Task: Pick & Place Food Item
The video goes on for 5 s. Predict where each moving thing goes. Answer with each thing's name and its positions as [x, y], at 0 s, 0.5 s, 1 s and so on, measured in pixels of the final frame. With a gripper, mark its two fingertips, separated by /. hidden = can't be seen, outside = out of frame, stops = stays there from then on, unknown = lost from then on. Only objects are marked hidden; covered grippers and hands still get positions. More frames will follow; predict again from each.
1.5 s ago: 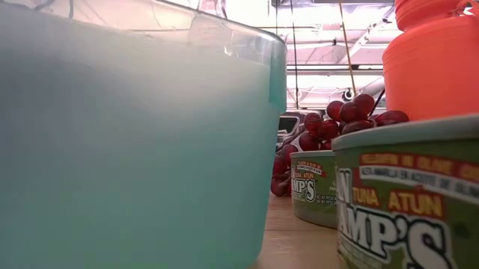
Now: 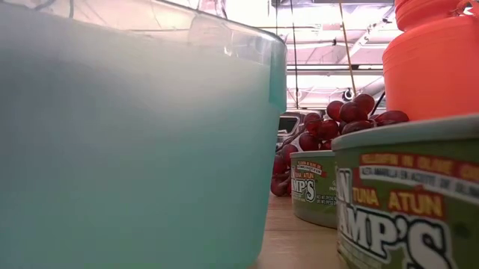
green water bottle: hidden hidden [461, 30] [422, 47] [356, 76] [315, 99] [312, 114] [309, 124] stops
black robot gripper: outside outside outside outside outside [313, 85]/[317, 83] [309, 101]/[312, 100] [307, 110]/[311, 109] [305, 110]/[311, 109] outside outside

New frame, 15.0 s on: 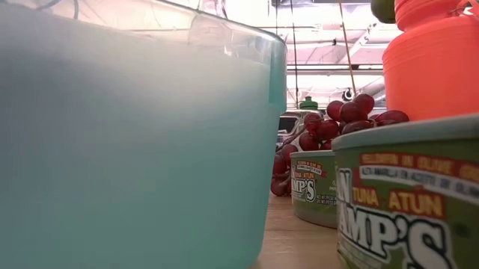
green pear: [388, 6] hidden hidden [282, 84] [280, 114] [282, 130] [284, 144] stops
black robot gripper: outside outside outside [275, 84]/[284, 82] [273, 111]/[283, 110] [274, 124]/[284, 122] [269, 124]/[284, 121] outside outside outside outside

